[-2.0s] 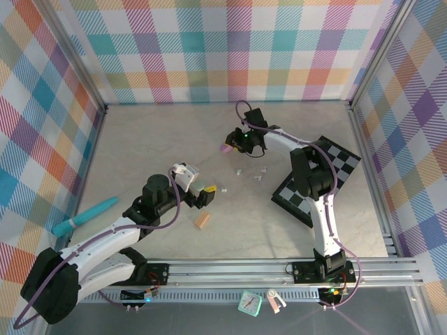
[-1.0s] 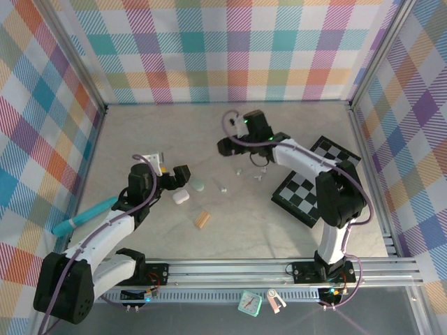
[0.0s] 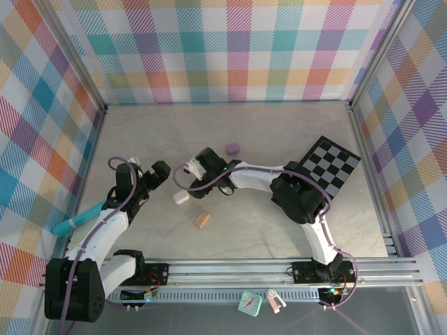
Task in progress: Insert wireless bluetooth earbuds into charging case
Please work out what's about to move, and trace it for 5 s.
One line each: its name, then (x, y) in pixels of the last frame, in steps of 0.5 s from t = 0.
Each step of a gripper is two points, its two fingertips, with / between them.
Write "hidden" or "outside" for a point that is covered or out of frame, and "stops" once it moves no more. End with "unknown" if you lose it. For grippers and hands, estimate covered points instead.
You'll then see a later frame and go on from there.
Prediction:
mint green earbud charging case: hidden hidden (206, 173) (224, 170) (233, 186) stops
robot's left gripper: (149, 178)/(166, 166) (149, 178)/(167, 166) (152, 174)/(171, 165) (191, 161)/(208, 173) (224, 177)/(228, 195) (231, 185)/(232, 199) stops
robot's right gripper: (193, 189)/(201, 176) (197, 190)/(203, 181) (203, 187)/(207, 179) (228, 177)/(231, 169) (238, 192)/(239, 183) (236, 192)/(236, 183) (236, 192)/(236, 182) (237, 190)/(238, 180) (238, 191)/(238, 178) (238, 191)/(240, 173) (239, 181)/(243, 162)

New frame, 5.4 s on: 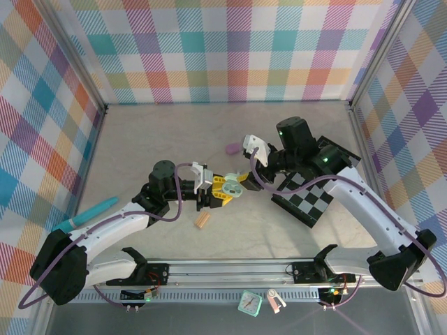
mint green earbud charging case: (233, 186) (226, 181) (219, 175) (202, 161) (175, 140) (170, 138) (171, 138) (172, 138) (172, 137) (183, 142) (204, 154)
mint green earbud: hidden hidden hidden (223, 190) (223, 190) hidden hidden hidden hidden hidden (235, 167)
robot's left gripper: (232, 187)/(232, 196) (227, 183)/(228, 191) (224, 182)/(226, 190) (202, 164)/(206, 170) (176, 144)/(182, 148) (171, 142)/(177, 146) (171, 140)/(177, 144) (171, 140)/(178, 144) (173, 141)/(179, 145) (181, 144)/(186, 148) (205, 158)/(210, 164)
robot's right gripper: (239, 176)/(245, 154) (253, 160)/(264, 141) (248, 148)/(261, 148) (234, 164)/(247, 163) (223, 179)/(235, 173) (218, 188)/(225, 180) (220, 188)/(226, 182) (222, 187)/(227, 183) (223, 187)/(226, 183) (235, 172)/(239, 171) (236, 164)/(238, 165)

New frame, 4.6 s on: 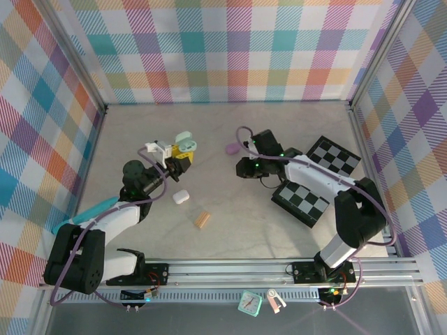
mint green earbud charging case: (186, 143) (208, 157) (220, 161) (226, 163) (228, 163) (228, 163) (228, 163) (219, 158) (208, 153) stops
mint green earbud: hidden (235, 167) (231, 164) (224, 165) hidden hidden (226, 165) (217, 160) (206, 156) stops
robot's left gripper: (187, 147)/(192, 152) (208, 160)/(212, 166) (219, 163)/(223, 170) (227, 163)/(231, 171) (229, 164)/(233, 172) (229, 165)/(233, 172) (229, 164)/(233, 172) (225, 161)/(230, 168) (204, 154)/(210, 160) stops
robot's right gripper: (238, 170)/(242, 170) (235, 162)/(237, 164) (231, 158)/(233, 159) (224, 157)/(227, 158) (224, 160)/(227, 161) (224, 160)/(229, 161) (226, 160)/(232, 161) (233, 161)/(242, 159) (249, 155)/(260, 158) (247, 162)/(258, 167) (239, 165)/(246, 169)

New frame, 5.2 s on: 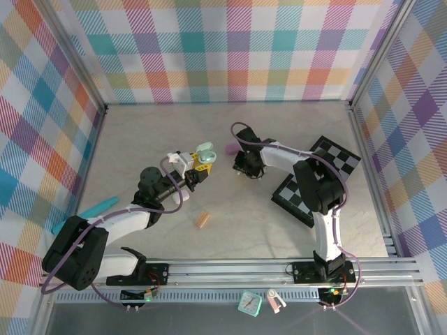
mint green earbud charging case: (206, 154) (206, 154) (206, 154) (205, 154) (203, 153) (201, 152) (199, 151) (195, 149) (188, 147) stops
mint green earbud: (204, 157) (204, 157) (204, 157) (203, 158) (201, 157) (199, 156) (197, 155) (193, 153) (186, 150) stops
mint green earbud: (239, 172) (239, 172) (239, 172) (241, 176) (248, 192) (255, 207) (258, 211) hidden hidden (258, 212) hidden
robot's left gripper: (205, 156)/(210, 162) (205, 156)/(210, 162) (205, 156)/(210, 162) (205, 157)/(210, 163) (206, 158)/(211, 164) (200, 154)/(205, 161) (198, 153)/(204, 159) (193, 151)/(199, 157) (185, 148)/(191, 153) stops
robot's right gripper: (239, 167)/(245, 169) (238, 166)/(243, 169) (237, 168)/(242, 169) (237, 168)/(241, 169) (240, 171)/(244, 172) (250, 204)/(255, 203) (254, 204)/(261, 202) (256, 205)/(262, 203) (252, 206)/(258, 203) stops

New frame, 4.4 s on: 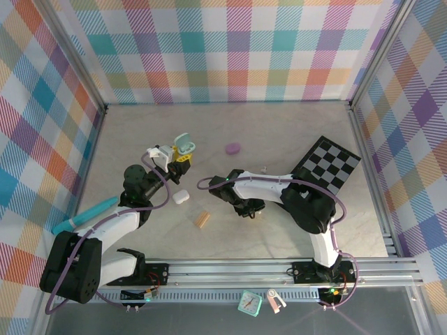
mint green earbud charging case: (185, 145) (185, 145) (186, 146) (193, 149) (205, 155) (217, 161) (218, 161) stops
mint green earbud: (184, 149) (184, 149) (184, 149) (191, 153) (202, 159) (214, 165) stops
mint green earbud: (258, 212) hidden hidden hidden hidden hidden hidden (223, 166) stops
robot's left gripper: (184, 148)/(190, 153) (183, 148)/(190, 153) (184, 148)/(190, 153) (186, 149)/(192, 154) (202, 158)/(207, 165) (217, 163)/(221, 170) stops
robot's right gripper: (255, 207)/(260, 204) (255, 208)/(260, 205) (256, 207)/(260, 205) (250, 193)/(255, 191) (242, 172)/(247, 172) (226, 157)/(230, 157) (224, 157)/(228, 157) (225, 158)/(230, 158) (225, 157)/(236, 156) (222, 138)/(235, 138) (229, 150)/(243, 150)

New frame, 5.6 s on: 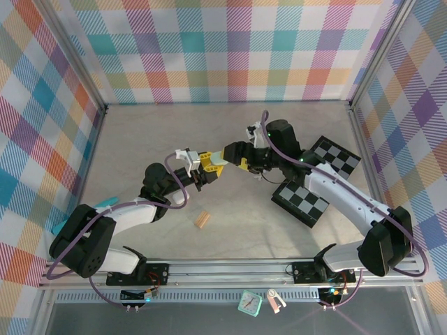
mint green earbud charging case: (219, 158) (225, 156) (230, 153) (236, 151) (244, 155) (246, 155) (248, 154) hidden (248, 154) stops
robot's left gripper: (219, 157)/(223, 165) (221, 156)/(225, 163) (221, 153)/(225, 161) (209, 152)/(223, 176) (193, 164)/(211, 182) (172, 163)/(197, 168) (149, 181)/(172, 173) (137, 185)/(156, 170) stops
robot's right gripper: (222, 154)/(234, 160) (220, 151)/(226, 158) (222, 151)/(224, 154) (239, 148)/(243, 151) (243, 151)/(248, 154) (246, 149)/(259, 154) (225, 166)/(239, 155) (202, 198)/(199, 175) (193, 202)/(185, 181) (189, 204)/(181, 188) (188, 201)/(185, 193)

